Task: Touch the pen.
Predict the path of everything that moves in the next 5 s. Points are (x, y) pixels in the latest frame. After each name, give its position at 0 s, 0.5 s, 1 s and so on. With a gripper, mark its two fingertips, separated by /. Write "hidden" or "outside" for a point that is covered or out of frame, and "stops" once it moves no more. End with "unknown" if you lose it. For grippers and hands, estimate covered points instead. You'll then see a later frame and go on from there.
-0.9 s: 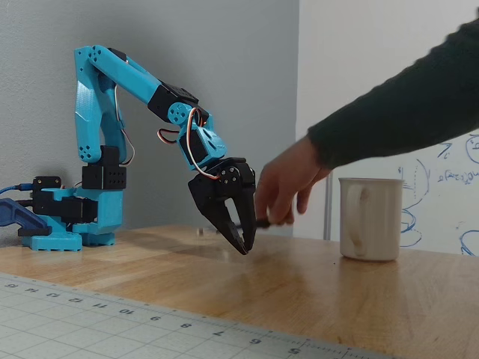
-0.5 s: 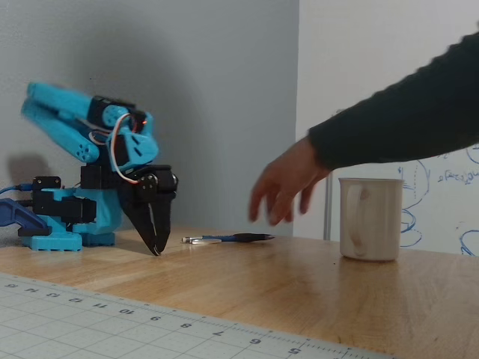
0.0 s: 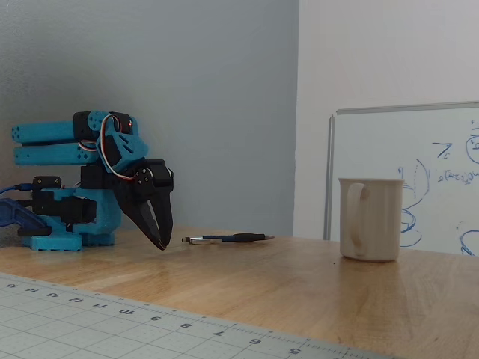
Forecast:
black robot gripper: (162, 249)/(166, 246) (162, 249)/(166, 246) (162, 249)/(166, 246) (162, 249)/(166, 246) (195, 203)/(199, 200) (225, 206)/(229, 203) (210, 222)/(215, 220) (220, 221)/(225, 218) (215, 229)/(220, 227) stops

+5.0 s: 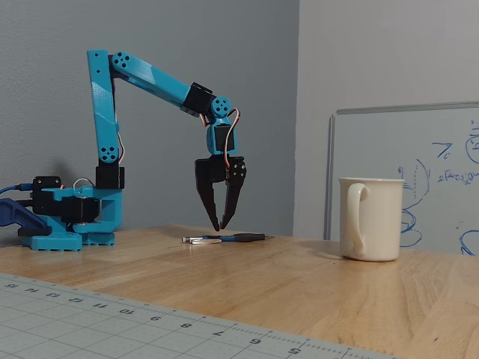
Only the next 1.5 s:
black robot gripper: (218, 231)/(223, 229) (211, 240)/(217, 239) (212, 240)/(217, 238) (215, 238)/(219, 237)

